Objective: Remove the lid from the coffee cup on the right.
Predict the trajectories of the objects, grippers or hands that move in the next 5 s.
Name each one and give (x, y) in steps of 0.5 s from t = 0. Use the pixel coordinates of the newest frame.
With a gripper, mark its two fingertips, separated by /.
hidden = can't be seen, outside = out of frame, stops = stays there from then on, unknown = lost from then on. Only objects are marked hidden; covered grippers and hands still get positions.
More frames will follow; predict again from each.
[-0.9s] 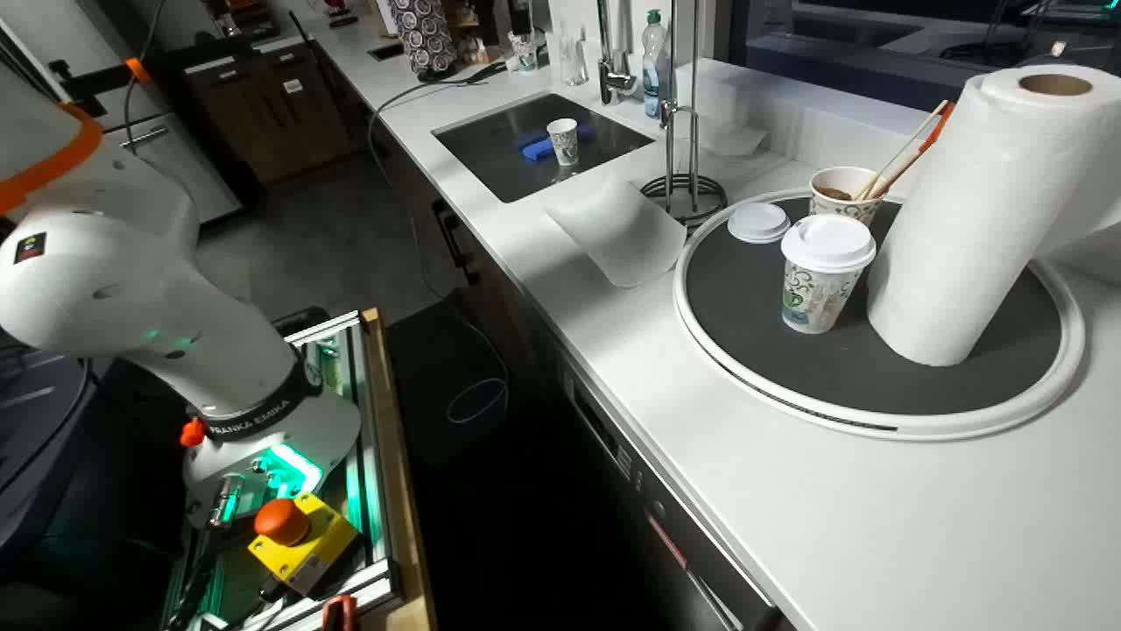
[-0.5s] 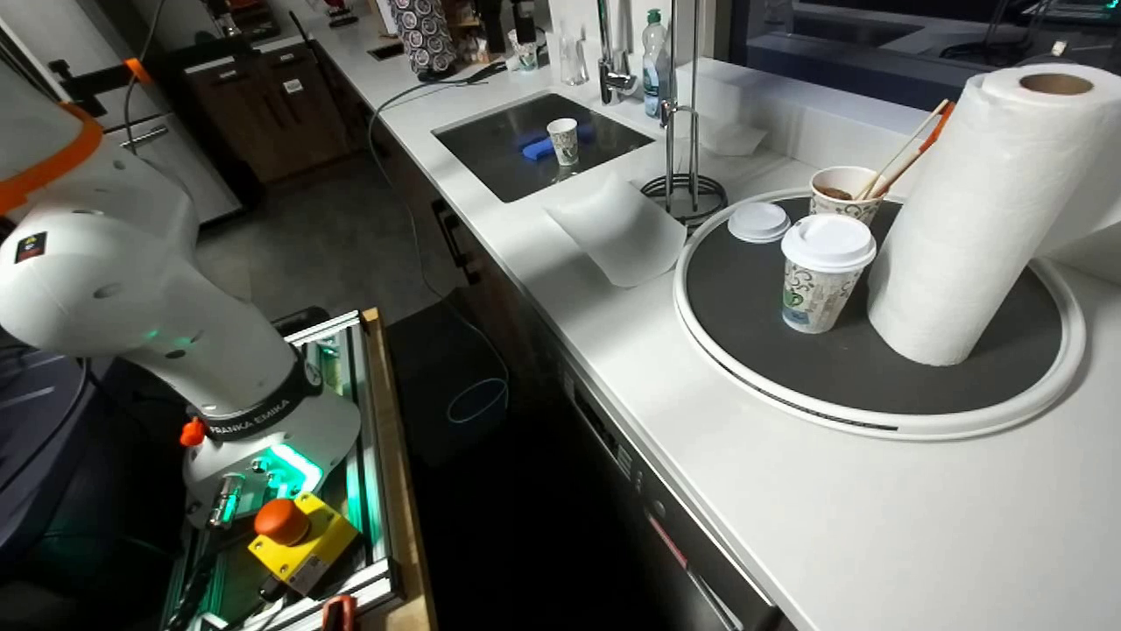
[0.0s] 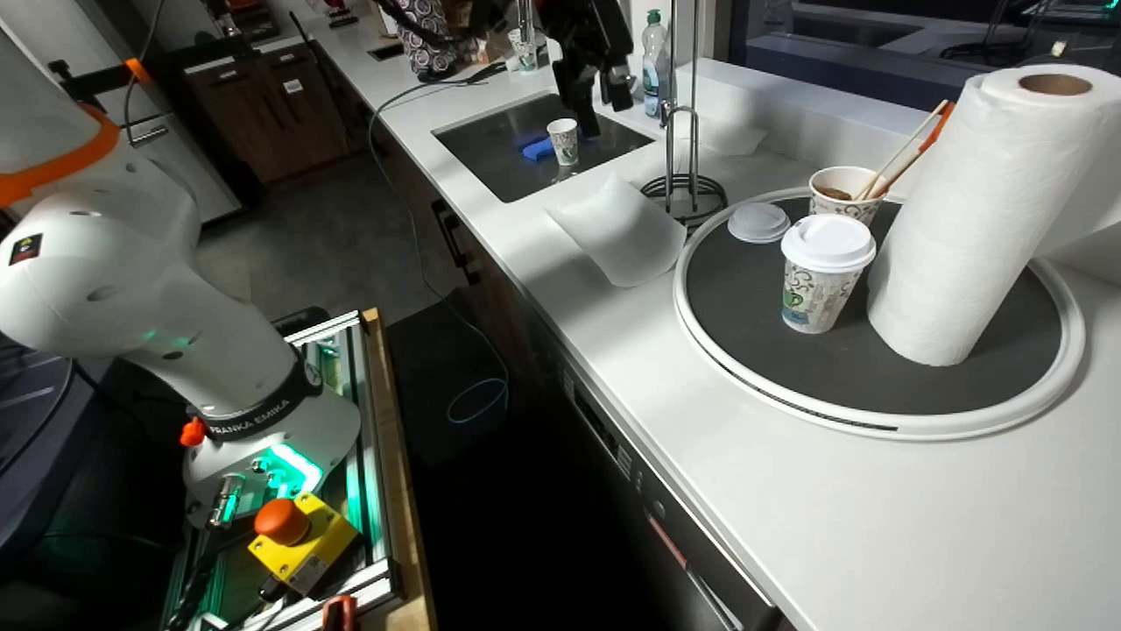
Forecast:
large white cup lid: (829, 242) (829, 242) (829, 242) (829, 242) (829, 242) (828, 241) (823, 230) (831, 238) (848, 214) (808, 214) (726, 240)
gripper: (627, 108)/(596, 136) (661, 122)/(631, 157) (697, 167)/(665, 194) (759, 264)/(724, 255) (788, 240)/(748, 229) (823, 225)/(777, 209) (819, 226)/(792, 216) (813, 225)/(808, 223) (841, 204)/(835, 203) (756, 165)/(751, 164) (692, 214)/(689, 211)

